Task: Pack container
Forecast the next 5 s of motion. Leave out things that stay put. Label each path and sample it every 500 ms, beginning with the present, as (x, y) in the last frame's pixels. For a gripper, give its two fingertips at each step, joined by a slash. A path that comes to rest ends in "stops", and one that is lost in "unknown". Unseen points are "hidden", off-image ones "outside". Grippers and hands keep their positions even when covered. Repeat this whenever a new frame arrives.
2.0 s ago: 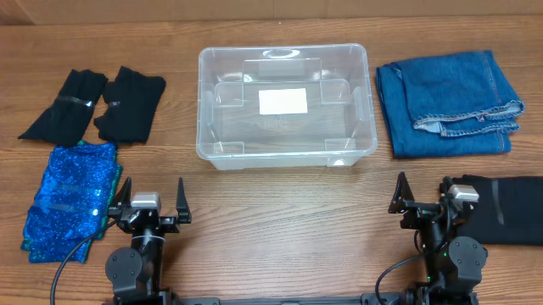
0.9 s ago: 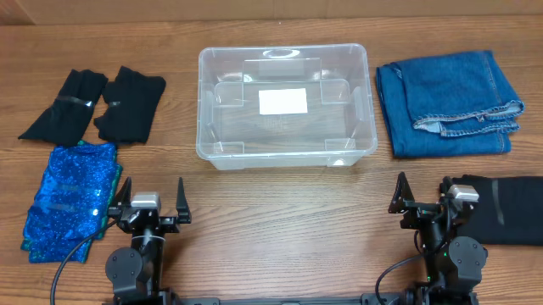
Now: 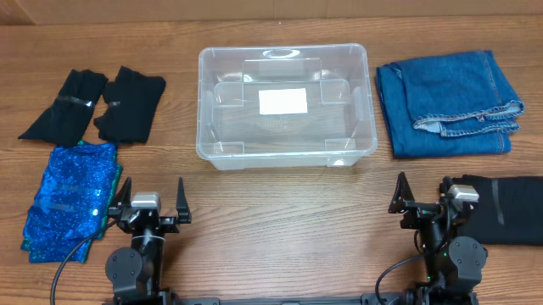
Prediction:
robot's left gripper: (132, 181)/(179, 180) (132, 181)/(179, 180) (130, 175)/(178, 175) (91, 173)/(151, 168) (78, 181)/(140, 180) (69, 169)/(124, 163) (57, 166)/(107, 156) (86, 170)/(128, 172) (78, 180)/(121, 186) (89, 180)/(105, 181) (103, 177)/(104, 177)

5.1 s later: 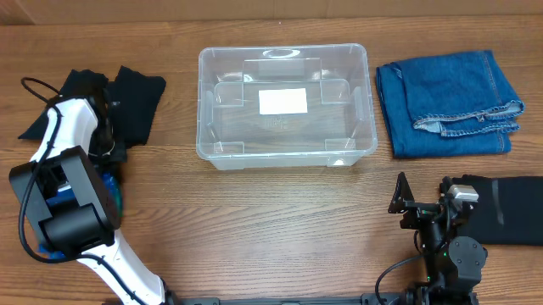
blue sequined garment: (76, 199) (121, 136) (164, 76) (195, 70) (223, 77) (250, 85) (256, 82) (272, 99) (284, 114) stops
robot's left gripper: (108, 174)/(109, 174) (112, 116)/(113, 116) (155, 47)/(156, 47) (255, 10)/(256, 11) (278, 54)/(278, 54) (273, 68)/(273, 68) (274, 64)/(274, 64) (280, 71)/(280, 73) (292, 63)/(287, 89) (275, 72)/(302, 102) (188, 68)/(236, 75)

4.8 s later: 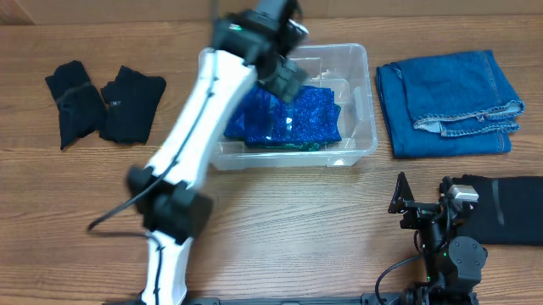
small folded black garment: (132, 105) (132, 105) (132, 105) (132, 105) (132, 105) (133, 104) (138, 103) (181, 88) (250, 65) (319, 43) (350, 72)
robot's left gripper: (252, 70)/(290, 91) (115, 88)/(165, 80) (127, 114)/(170, 116) (127, 99)/(167, 106) (129, 92)/(168, 101) (137, 110)/(163, 116) (147, 115)/(148, 115) (163, 73)/(164, 73) (185, 35)/(186, 35) (305, 37)/(306, 37) (343, 74)/(344, 74)

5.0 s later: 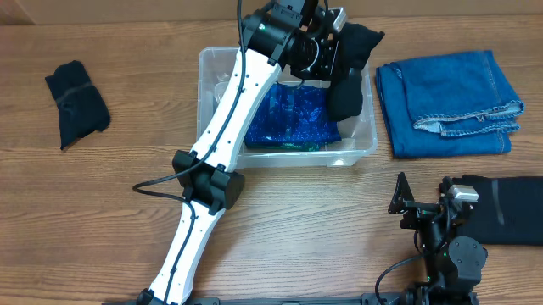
small folded black garment: (350, 72) (348, 85) (335, 97) (332, 102) stops
narrow taped black garment: (78, 103) (78, 103) (78, 103) (78, 103) (78, 103) (78, 103) (78, 103) (79, 103) (79, 103) (84, 102) (107, 73)
robot's left gripper: (343, 74)/(344, 74) (340, 88)/(341, 88) (325, 84)/(353, 80) (317, 84)/(339, 81) (208, 54)/(247, 53) (63, 71)/(123, 59) (51, 105)/(100, 91) (78, 111)/(118, 100) (81, 113)/(120, 104) (103, 120)/(104, 120) (95, 79)/(95, 79)

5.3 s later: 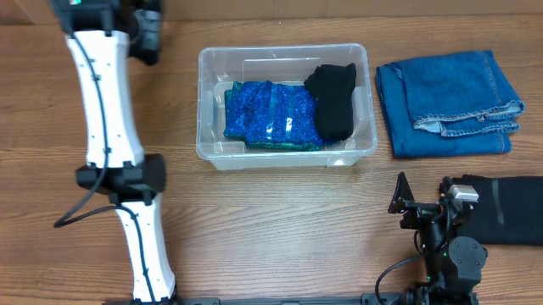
narrow taped black garment: (134, 32) (293, 62) (309, 107) (295, 128) (277, 140) (279, 142) (276, 141) stops
robot's left gripper: (146, 40)/(146, 40) (251, 62)/(251, 62) (282, 106)/(282, 106) (276, 136)/(276, 136) (259, 151)/(259, 151) (258, 140)/(258, 140) (253, 130)/(260, 149) (278, 144)/(278, 144) (278, 153)/(278, 153) (277, 155)/(277, 155) (267, 102)/(280, 108)

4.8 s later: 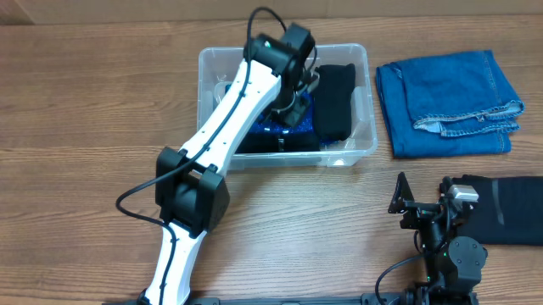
large folded black garment: (500, 210) (500, 210) (500, 210) (500, 210) (500, 210) (500, 210) (500, 210) (499, 202) (493, 161) (488, 121) (420, 83)
robot's left gripper: (282, 122)/(288, 125) (159, 62)/(207, 72) (52, 80)/(103, 64) (86, 93)/(126, 75) stops
robot's right gripper: (398, 179)/(442, 182) (398, 179)/(443, 182) (399, 178)/(443, 181) (385, 177)/(428, 172) (381, 128)/(419, 123) (505, 167)/(513, 213) (512, 208)/(507, 251) (498, 224)/(495, 256) (496, 219)/(496, 221) (524, 163)/(524, 165) (413, 97)/(415, 96)

